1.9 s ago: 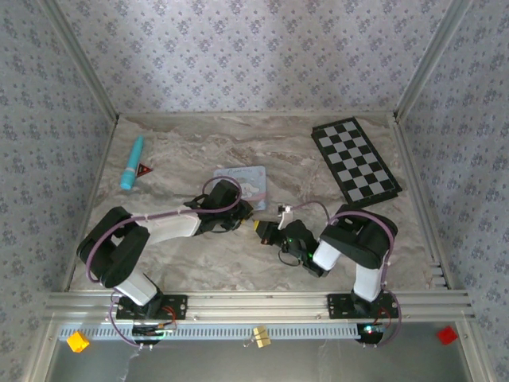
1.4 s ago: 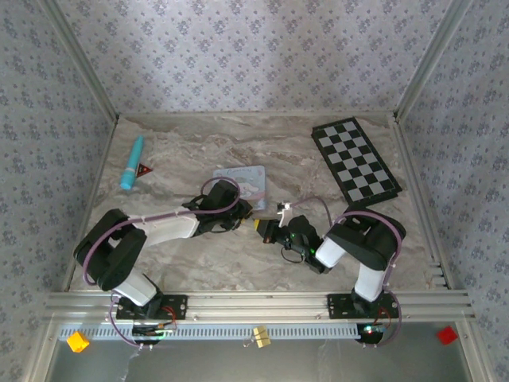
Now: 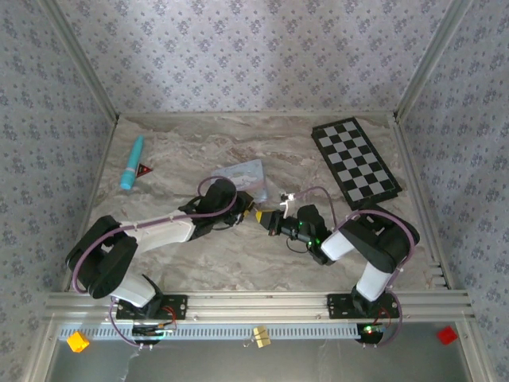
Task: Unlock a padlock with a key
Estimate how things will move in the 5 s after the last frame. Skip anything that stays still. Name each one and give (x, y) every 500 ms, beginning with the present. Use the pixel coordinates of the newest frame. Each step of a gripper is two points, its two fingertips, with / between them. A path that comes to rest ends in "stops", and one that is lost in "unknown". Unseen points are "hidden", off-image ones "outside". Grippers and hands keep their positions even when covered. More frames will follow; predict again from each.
light blue tin box: (240, 185) (244, 187) (248, 190) (252, 191) (255, 190) (258, 189) (259, 190) (259, 192) (259, 195) (257, 197) (255, 197)
small dark padlock: (251, 208) (254, 209) (257, 209) (258, 209) hidden hidden hidden hidden hidden (256, 226) (253, 226)
small silver key: (255, 210) (258, 210) (261, 211) (264, 211) (267, 210) (270, 209) (270, 211) (270, 212) (267, 219) (263, 225) (259, 230)
robot's left gripper: (251, 203)/(253, 197) (256, 199)/(259, 193) (258, 200)/(262, 194) (258, 203)/(262, 198) (261, 203)/(265, 198) (267, 205)/(271, 200) (267, 207)/(271, 202) (267, 211)/(271, 206) (263, 220)/(267, 215) (256, 222)/(261, 218) (254, 221)/(259, 217)
robot's right gripper: (257, 212)/(257, 212) (261, 208)/(261, 208) (266, 209)/(266, 209) (267, 212)/(267, 212) (268, 211)/(268, 211) (273, 209)/(274, 209) (272, 209)/(272, 209) (271, 211)/(279, 209) (268, 215)/(274, 212) (265, 228)/(273, 222) (251, 247)/(258, 237)

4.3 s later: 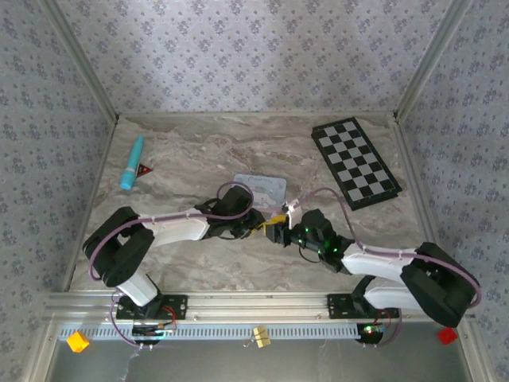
small silver key: (265, 223) (260, 228) (257, 231) (258, 228) (256, 227) stops
robot's left gripper: (259, 222)/(263, 218) (255, 222)/(260, 218) (251, 220)/(256, 216) (249, 218)/(254, 214) stops
robot's right gripper: (265, 223)/(272, 219) (258, 247)/(265, 238) (252, 241)/(259, 231) (254, 233)/(258, 227) (254, 231)/(258, 226) (251, 231)/(257, 224) (253, 228)/(258, 223) (254, 227)/(257, 224) (254, 227)/(257, 224) (254, 227)/(257, 224) (260, 226)/(265, 222)

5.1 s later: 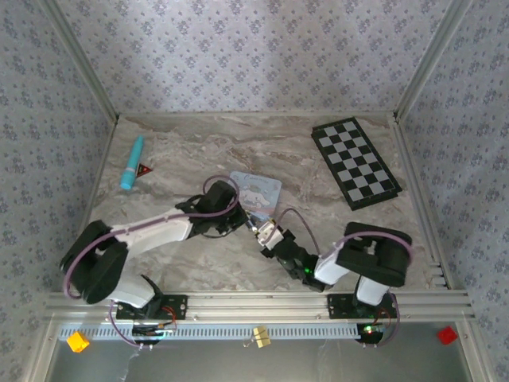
light blue tin box: (253, 196) (251, 197) (250, 193) (250, 189) (249, 186) (249, 186) (250, 186) (249, 188) (247, 191) (247, 194) (247, 196)
small dark padlock: (249, 222) (249, 222) (248, 218) (248, 214) (248, 210) (249, 210) (250, 211) (248, 212) (243, 217) stops
robot's left gripper: (246, 216)/(247, 215) (232, 222)/(240, 220) (235, 219)/(243, 217) (236, 213)/(244, 210) (239, 212)/(246, 209) (245, 209)/(252, 206) (251, 207)/(253, 206) (249, 206)/(250, 205) (242, 210)/(244, 209) stops
robot's right gripper: (260, 226)/(266, 221) (260, 224)/(268, 220) (254, 224)/(260, 221) (254, 218)/(261, 216) (248, 212)/(253, 212) (252, 211)/(254, 211) (254, 211)/(258, 211) (259, 223)/(264, 221) (250, 234)/(255, 229) (246, 230)/(249, 226) (248, 229)/(252, 225)

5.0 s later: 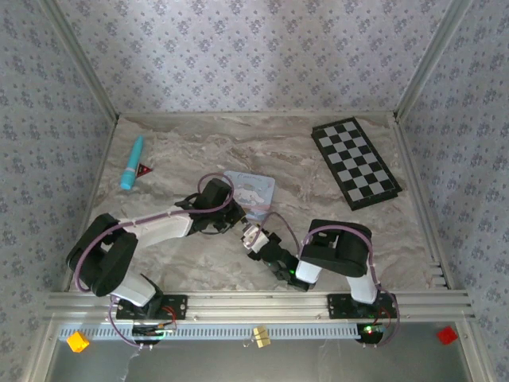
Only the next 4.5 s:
small dark padlock: (243, 220) (243, 220) (243, 221) (245, 220) (248, 218) (249, 220) (251, 220) (254, 219) (257, 218) (260, 216)
small silver key: (247, 226) (247, 226) (247, 227) (249, 226) (252, 224) (253, 226) (255, 227) (259, 227) (262, 226) (264, 224)
robot's left gripper: (243, 212)/(244, 211) (242, 213)/(243, 211) (242, 214)/(244, 213) (245, 213)/(246, 212) (247, 212)/(249, 211) (248, 214)/(249, 212) (245, 218)/(251, 212) (230, 216)/(244, 207) (216, 197)/(235, 189) (229, 198)/(248, 192)
robot's right gripper: (248, 229)/(252, 225) (249, 228)/(252, 225) (248, 228)/(251, 226) (251, 226)/(252, 225) (253, 226)/(253, 226) (253, 228)/(253, 228) (256, 230)/(256, 230) (260, 229)/(260, 229) (263, 226)/(264, 226) (267, 224)/(267, 224)

